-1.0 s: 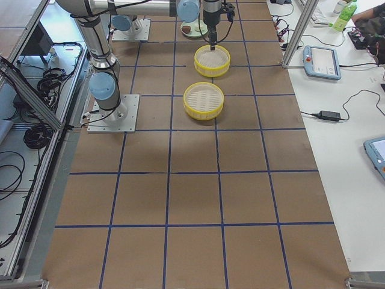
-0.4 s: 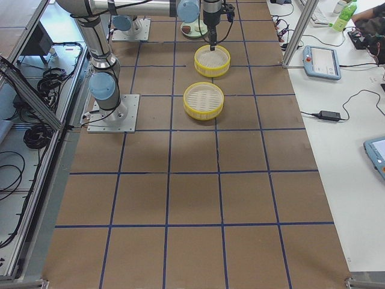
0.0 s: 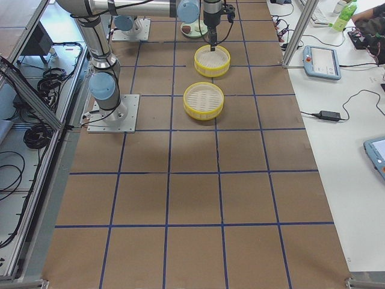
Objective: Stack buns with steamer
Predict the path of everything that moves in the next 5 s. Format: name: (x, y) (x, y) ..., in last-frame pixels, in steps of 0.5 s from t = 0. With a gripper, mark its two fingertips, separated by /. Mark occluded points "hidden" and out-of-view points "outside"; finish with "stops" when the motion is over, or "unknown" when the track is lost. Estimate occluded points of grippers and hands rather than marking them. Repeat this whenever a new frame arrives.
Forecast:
yellow steamer tray: (203, 101) (203, 101) (203, 101) (203, 101) (203, 101) (203, 101) (203, 101) (209, 97) (212, 86) (211, 72) (210, 57)
white bun: (200, 29) (200, 29) (200, 29) hidden hidden (211, 31) (217, 45) (217, 54) hidden hidden hidden
left gripper: (213, 51)/(213, 48) (213, 53)/(213, 49) (213, 58)/(213, 54) (216, 95)/(216, 91) (216, 109)/(216, 104) (216, 116)/(216, 111) (215, 114)/(215, 111) (216, 111)/(216, 108) (217, 101)/(217, 98) (214, 85)/(214, 82) (211, 69)/(211, 66)
right gripper: outside outside outside (198, 25)/(202, 26) (202, 24)/(207, 23) (207, 30)/(212, 29) (214, 45)/(220, 43) (211, 46)/(218, 47) (208, 31)/(214, 34) outside outside

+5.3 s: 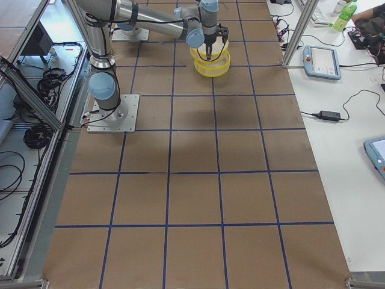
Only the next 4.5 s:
left gripper: (209, 60)/(209, 57) (209, 61)/(209, 58) (209, 62)/(209, 59) (210, 62)/(210, 60) (211, 63)/(211, 60) (212, 65)/(212, 61) (217, 70)/(217, 66) (220, 70)/(220, 65) (219, 61)/(219, 56) (217, 52)/(217, 48)
right gripper: outside outside outside (217, 27)/(221, 28) (217, 30)/(222, 31) (217, 35)/(222, 35) (217, 34)/(222, 35) (217, 34)/(222, 34) outside outside

